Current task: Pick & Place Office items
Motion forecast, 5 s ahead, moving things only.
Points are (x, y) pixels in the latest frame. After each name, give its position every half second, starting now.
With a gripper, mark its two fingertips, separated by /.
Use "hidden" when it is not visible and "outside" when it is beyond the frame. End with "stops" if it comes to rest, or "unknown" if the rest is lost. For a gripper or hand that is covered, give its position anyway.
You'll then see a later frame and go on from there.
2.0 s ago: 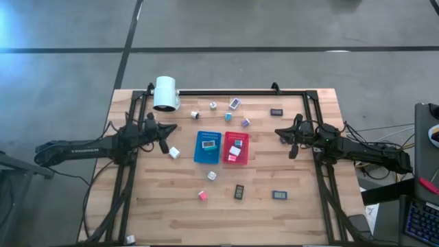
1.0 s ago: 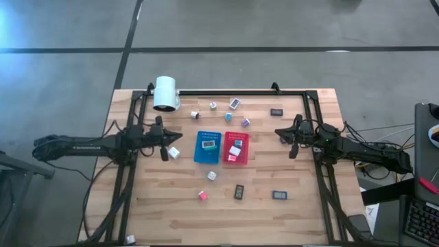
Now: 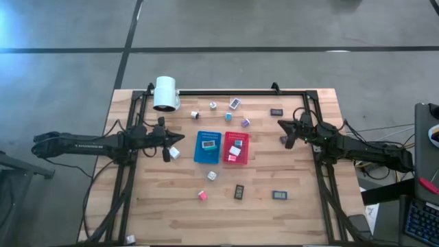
dark purple digital timer: (286, 139) (286, 139) hidden hidden hidden hidden hidden hidden hidden (268, 127) (273, 128)
robot's right gripper: (278, 122)/(278, 122) (276, 117)/(276, 117) (285, 133)/(285, 133) (287, 139)/(287, 139) (288, 145)/(288, 140) (286, 145)/(284, 135) (288, 146)/(287, 139) (286, 142)/(286, 138) (270, 139)/(269, 134) (265, 131)/(265, 126) (272, 131)/(272, 125)

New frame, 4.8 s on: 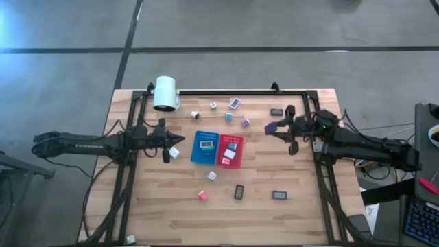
dark purple digital timer: (271, 128) (276, 128) (282, 129) (282, 131) (279, 131) (276, 130) (275, 128) (272, 124) (266, 126) (261, 126) (260, 126)
robot's left gripper: (185, 138)/(185, 139) (185, 139)/(185, 139) (185, 139)/(185, 140) (185, 136)/(185, 136) (187, 130)/(187, 131) (215, 116)/(217, 126) (250, 112)/(252, 126) (264, 114)/(266, 129) (265, 113)/(267, 127) (263, 115)/(265, 129) (255, 113)/(257, 127)
robot's right gripper: (269, 132)/(269, 126) (274, 131)/(274, 125) (280, 133)/(280, 127) (281, 134)/(281, 129) (278, 134)/(278, 128) (274, 133)/(273, 128) (274, 132)/(273, 126) (270, 127)/(270, 121) (264, 130)/(264, 124) (258, 129)/(259, 124) (259, 128)/(260, 122)

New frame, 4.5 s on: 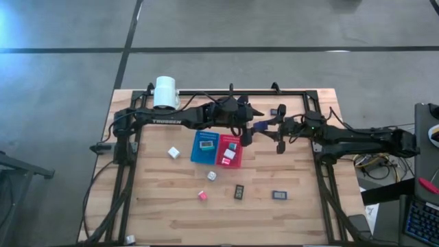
dark purple digital timer: (261, 126) (260, 126) (259, 127) (257, 127) (254, 127) (255, 126) (239, 123) (213, 120) (185, 119) (163, 121) (160, 124)
robot's left gripper: (263, 115)/(265, 129) (255, 113)/(257, 127) (255, 115)/(256, 129) (255, 117)/(256, 131) (255, 121)/(255, 129) (255, 121)/(255, 129) (252, 118)/(252, 126) (226, 115)/(226, 123) (188, 117)/(190, 125) (169, 119)/(170, 127) (163, 121)/(164, 128)
robot's right gripper: (258, 129)/(259, 124) (259, 128)/(260, 122) (257, 132)/(257, 126) (256, 132)/(256, 126) (253, 132)/(253, 126) (253, 133)/(253, 125) (258, 136)/(258, 121) (263, 136)/(263, 123) (265, 134)/(265, 124) (275, 132)/(275, 128) (287, 131)/(287, 131)

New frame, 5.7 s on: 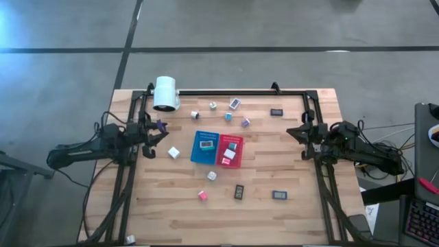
dark purple digital timer: (160, 126) (161, 128) (162, 128) (162, 128) (163, 129) (164, 129) (171, 130) (188, 133) (206, 139) (209, 145) (208, 146)
robot's left gripper: (167, 124)/(168, 132) (167, 125)/(169, 132) (167, 125)/(169, 132) (168, 126)/(170, 133) (169, 127)/(170, 134) (169, 127)/(170, 134) (172, 127)/(173, 135) (192, 131)/(192, 138) (208, 138)/(209, 144) (212, 143)/(212, 150) (210, 144)/(211, 151)
robot's right gripper: (287, 131)/(287, 131) (286, 122)/(286, 122) stops

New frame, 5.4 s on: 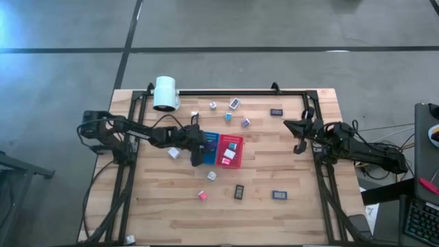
robot's left gripper: (210, 144)/(210, 152) (210, 139)/(211, 148) (192, 133)/(192, 134) (182, 133)/(182, 133) (178, 133)/(178, 133) (178, 136)/(178, 136) (179, 139)/(179, 139) stops
robot's right gripper: (284, 122)/(284, 122) (284, 122)/(284, 122) (284, 122)/(284, 122) (284, 122)/(284, 122) (284, 122)/(284, 122) (284, 122)/(284, 122) (284, 121)/(284, 121) (284, 121)/(284, 121) (284, 122)/(284, 122) (275, 132)/(275, 132) (260, 130)/(260, 130)

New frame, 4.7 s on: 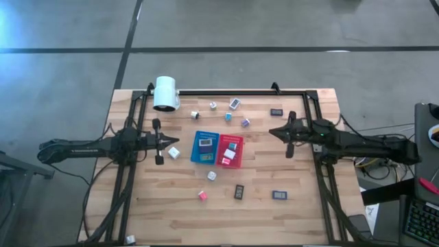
purple and white charger: (246, 123) (246, 123) hidden hidden hidden hidden (247, 122) (267, 123) (275, 126) (281, 127) (287, 129)
robot's right gripper: (268, 132)/(268, 132) (252, 126)/(252, 125) (247, 133)/(244, 126) (247, 127)/(243, 118) (247, 131)/(244, 124) (246, 130)/(244, 126) (245, 126)/(244, 120) (262, 127)/(263, 121) (271, 130)/(271, 124) (278, 132)/(277, 126) (283, 132)/(283, 126)

